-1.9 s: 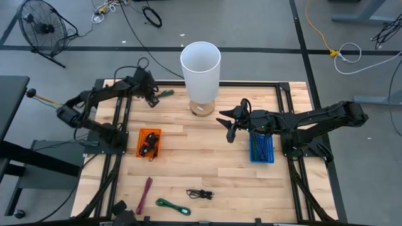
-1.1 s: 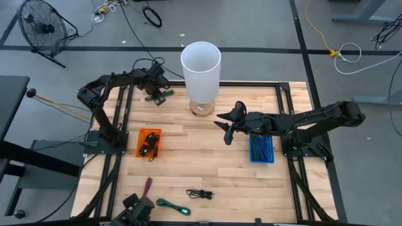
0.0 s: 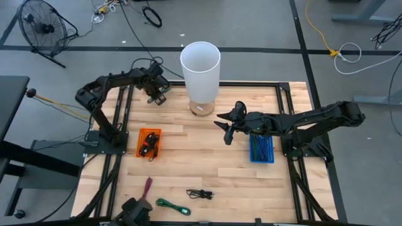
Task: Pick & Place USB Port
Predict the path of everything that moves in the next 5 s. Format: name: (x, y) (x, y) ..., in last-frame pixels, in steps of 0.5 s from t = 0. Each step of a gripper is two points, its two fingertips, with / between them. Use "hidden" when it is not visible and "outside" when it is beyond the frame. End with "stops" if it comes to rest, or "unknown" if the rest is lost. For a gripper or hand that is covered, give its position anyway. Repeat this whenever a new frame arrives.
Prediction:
dark green coiled cable: (158, 96) (160, 103) (161, 109) (163, 116) (185, 125) (200, 129) (203, 128) (204, 127) (204, 126) (204, 125) (209, 125)
robot's left gripper: (158, 97)/(159, 97) (153, 100)/(153, 100) (146, 109)/(146, 109) (164, 120)/(164, 121) (185, 131)/(185, 132) (203, 131)/(203, 132) (204, 129)/(204, 130) (201, 124)/(202, 125) (204, 130)/(205, 131) (204, 129)/(205, 131) (203, 125)/(204, 128)
robot's right gripper: (214, 122)/(217, 116) (214, 122)/(217, 116) (214, 122)/(217, 116) (213, 121)/(216, 115) (211, 123)/(213, 117) (205, 127)/(206, 121) (204, 128)/(205, 122) (204, 130)/(205, 123) (204, 126)/(205, 119) (205, 122)/(205, 122) (212, 120)/(212, 120)

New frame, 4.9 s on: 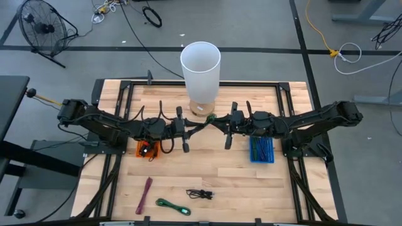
dark green coiled cable: (206, 123) (222, 131) (246, 141) (257, 144) stops
robot's left gripper: (204, 125)/(204, 128) (201, 124)/(202, 127) (200, 124)/(201, 127) (200, 125)/(201, 128) (200, 125)/(201, 128) (200, 125)/(201, 128) (200, 125)/(201, 128) (200, 126)/(201, 129) (193, 159)/(192, 162) (200, 179)/(198, 188) (203, 185)/(201, 195)
robot's right gripper: (209, 121)/(209, 121) (222, 127)/(222, 127) (251, 138)/(251, 138) (264, 138)/(264, 138) (265, 138)/(265, 138) (263, 139)/(264, 139) (256, 141)/(260, 139) (252, 137)/(257, 134) (229, 141)/(232, 136) (228, 137)/(231, 132) (228, 137)/(231, 132)

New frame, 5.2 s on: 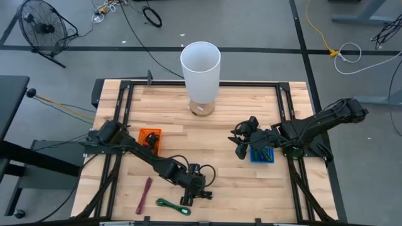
black USB cable: (200, 194) (200, 194) (202, 184) (205, 174) (205, 171) stops
robot's left gripper: (201, 186)/(199, 195) (199, 188)/(198, 195) (203, 190)/(203, 190) (204, 173)/(204, 173) (192, 148)/(192, 148) (164, 131)/(164, 131) (147, 136)/(147, 136) (149, 139)/(149, 139) (147, 142)/(149, 143) (155, 138)/(158, 141) (182, 146)/(181, 151)

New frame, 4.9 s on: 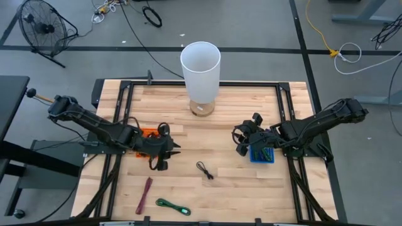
black USB cable: (205, 170) (205, 170) (205, 170) (205, 170) (205, 170) (205, 170) (205, 169) (205, 168) (191, 155) (168, 147) (156, 145)
robot's left gripper: (181, 147)/(181, 152) (189, 152)/(188, 157) (204, 160)/(202, 167) (207, 166)/(203, 172) (208, 168)/(205, 174) (208, 168)/(205, 174) (207, 169)/(205, 172) (206, 171)/(206, 171) (195, 158)/(195, 159) (172, 137)/(172, 137) (148, 137)/(148, 137)

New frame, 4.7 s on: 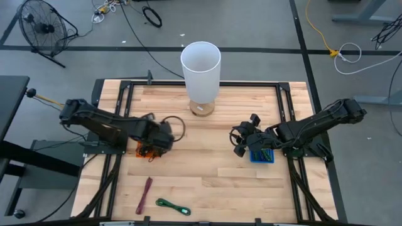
black USB cable: (158, 146) (154, 145) (151, 144) stops
maroon coiled cable: (144, 195) (144, 195) (144, 195) (144, 195) (144, 195) (144, 195) (145, 195) (145, 194) (145, 192) (149, 190) (165, 183)
robot's left gripper: (161, 133)/(161, 134) (146, 139)/(146, 139) (147, 139)/(149, 141) (148, 144)/(150, 146) (141, 161)/(144, 163) (135, 181)/(137, 184) (133, 195)/(136, 197) (137, 195)/(142, 200) (141, 192)/(147, 197) (145, 193)/(145, 194) (167, 182)/(167, 183)
robot's right gripper: (230, 133)/(233, 128) (230, 133)/(233, 127) (230, 132)/(233, 127) (230, 132)/(233, 127) (230, 132)/(233, 127) (229, 134)/(233, 129) (226, 145)/(229, 140) (224, 146)/(227, 141) (223, 146)/(226, 141) (223, 146)/(226, 141) (220, 146)/(223, 141)

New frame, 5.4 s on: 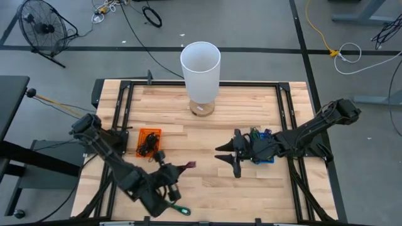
maroon coiled cable: (182, 170) (207, 166) (215, 161) (217, 158) (219, 154) (235, 150) (251, 146) (257, 144) (257, 145) stops
robot's left gripper: (184, 167)/(184, 169) (207, 164)/(208, 166) (217, 161)/(217, 162) (217, 160)/(217, 163) (211, 155)/(212, 158) (199, 159)/(200, 162) stops
robot's right gripper: (215, 156)/(216, 149) (217, 164)/(216, 157) (217, 165)/(216, 157) (217, 157)/(217, 156) (221, 153)/(222, 153) (239, 142)/(239, 142) (254, 141)/(254, 141) (260, 144)/(260, 143) (263, 149)/(263, 149) (260, 148)/(262, 146) (259, 141)/(263, 138)

